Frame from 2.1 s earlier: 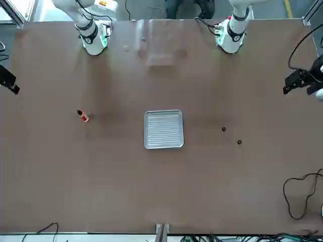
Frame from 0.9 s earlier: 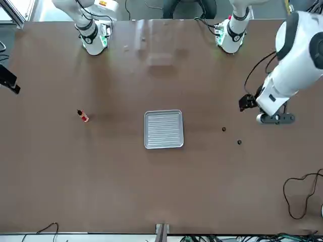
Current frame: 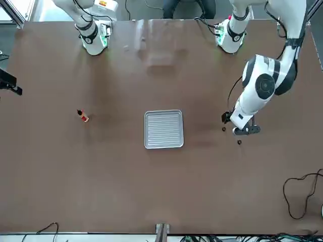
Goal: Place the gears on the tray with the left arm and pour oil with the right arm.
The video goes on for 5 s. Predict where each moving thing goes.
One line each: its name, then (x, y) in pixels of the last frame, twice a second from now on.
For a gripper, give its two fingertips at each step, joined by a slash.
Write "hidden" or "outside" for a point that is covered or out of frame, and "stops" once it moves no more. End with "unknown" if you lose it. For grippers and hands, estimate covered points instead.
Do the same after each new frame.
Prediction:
left gripper: (21, 93)/(0, 99) (8, 101)/(0, 112) (21, 106)/(8, 124) (35, 103)/(28, 124) (53, 104)/(48, 125) (65, 104)/(63, 123) (74, 105)/(71, 123) (79, 104)/(76, 122) (82, 105)/(80, 123) (83, 106)/(82, 123) (84, 108)/(83, 122)
right gripper: (224, 123)/(241, 124) (219, 125)/(234, 127) (216, 126)/(231, 128) (216, 127)/(230, 129) (217, 129)/(231, 130) (217, 129)/(231, 131) (218, 130)/(230, 131) (220, 130)/(228, 130) (221, 130)/(226, 131) (211, 132)/(216, 133) (189, 130)/(194, 131)

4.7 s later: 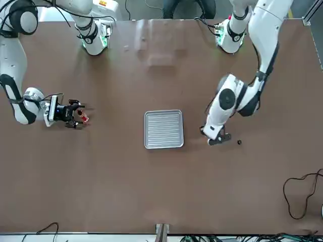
small oil bottle with red label: (83, 116) (83, 116) (83, 116) (83, 116) (83, 117) (83, 118) (84, 118) (84, 119) (83, 119) (88, 117) (101, 114)
left gripper: (84, 106)/(83, 123) (85, 109)/(83, 121) (85, 110)/(84, 121) (85, 111)/(84, 120) (86, 112)/(84, 120) (86, 113)/(84, 120) (86, 114)/(85, 121) (86, 115)/(85, 122) (85, 115)/(85, 123) (91, 112)/(91, 121) (103, 109)/(104, 118)
right gripper: (204, 133)/(209, 134) (180, 128)/(184, 129) (165, 125)/(170, 126) (163, 124)/(167, 125) (163, 127)/(169, 128) (163, 132)/(171, 133) (164, 137)/(174, 139) (192, 147)/(204, 148) (218, 151)/(231, 153) (233, 150)/(246, 153) (232, 147)/(245, 149)

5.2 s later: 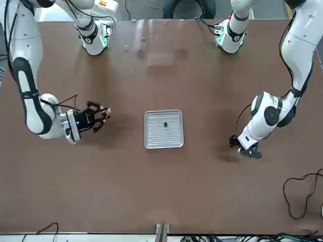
small oil bottle with red label: (106, 113) (118, 112) (131, 113) (141, 114) (141, 112) (141, 111) (139, 112) (137, 112) (137, 111) (139, 108) (142, 105)
left gripper: (108, 108)/(110, 117) (120, 107)/(122, 116) (133, 109)/(134, 117) (144, 111)/(144, 118) (143, 109)/(143, 117) (143, 109)/(143, 116) (141, 109)/(141, 117) (139, 110)/(139, 117) (140, 109)/(139, 116) (141, 107)/(141, 113) (144, 105)/(144, 111)
right gripper: (231, 146)/(244, 148) (231, 145)/(244, 147) (232, 144)/(244, 146) (233, 143)/(243, 145) (236, 142)/(242, 143) (237, 141)/(242, 142) (223, 139)/(228, 140) (206, 137)/(210, 138) (178, 126)/(182, 127) (167, 123)/(171, 124) (166, 124)/(170, 125)

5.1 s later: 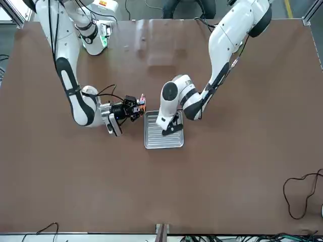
small oil bottle with red label: (143, 104) (144, 104) (147, 101) (152, 102) (157, 104) (158, 105) (161, 104) stops
left gripper: (145, 104)/(145, 110) (146, 103)/(146, 109) (149, 100)/(150, 106) (154, 101)/(155, 106) (160, 104)/(160, 108) (161, 105)/(161, 108) (163, 105)/(163, 107) (164, 106)/(164, 108) stops
right gripper: (166, 124)/(170, 125) (165, 127)/(173, 129) (170, 142)/(181, 143) (196, 149)/(209, 151) (222, 152)/(238, 154) (230, 151)/(247, 152) (243, 144)/(263, 146) (261, 127)/(283, 129) (267, 106)/(291, 107) (264, 103)/(287, 103) (267, 104)/(290, 104)

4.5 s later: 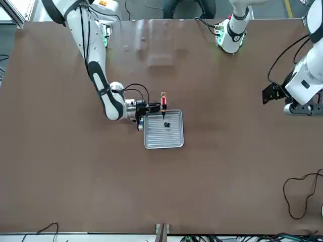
small oil bottle with red label: (164, 104) (162, 106) (160, 108) (139, 114) (114, 117) (96, 116) (80, 116) (74, 122) (74, 125) stops
left gripper: (166, 106)/(166, 108) (165, 108)/(165, 110) (163, 109)/(163, 111) (141, 115)/(141, 117) (117, 116)/(117, 120) (98, 114)/(99, 120) (83, 114)/(83, 120) (78, 118)/(77, 125) (77, 122)/(76, 129) (76, 122)/(75, 129) (76, 121)/(74, 131)
right gripper: (264, 103)/(287, 103) (267, 104)/(290, 104) (270, 105)/(293, 105) (270, 105)/(294, 105) (271, 105)/(294, 105) (271, 105)/(294, 105) (272, 104)/(296, 104) (275, 100)/(299, 100) stops

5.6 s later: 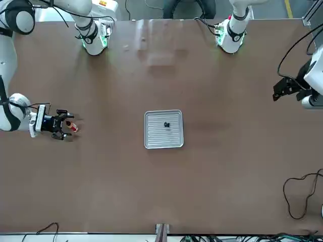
left gripper: (74, 117)/(72, 135) (74, 113)/(72, 132) (64, 114)/(63, 134) (53, 113)/(54, 136) (42, 108)/(42, 133) (39, 101)/(37, 126) (41, 95)/(32, 120) (36, 94)/(20, 115) (32, 99)/(13, 107) (31, 102)/(9, 102) (32, 102)/(11, 102)

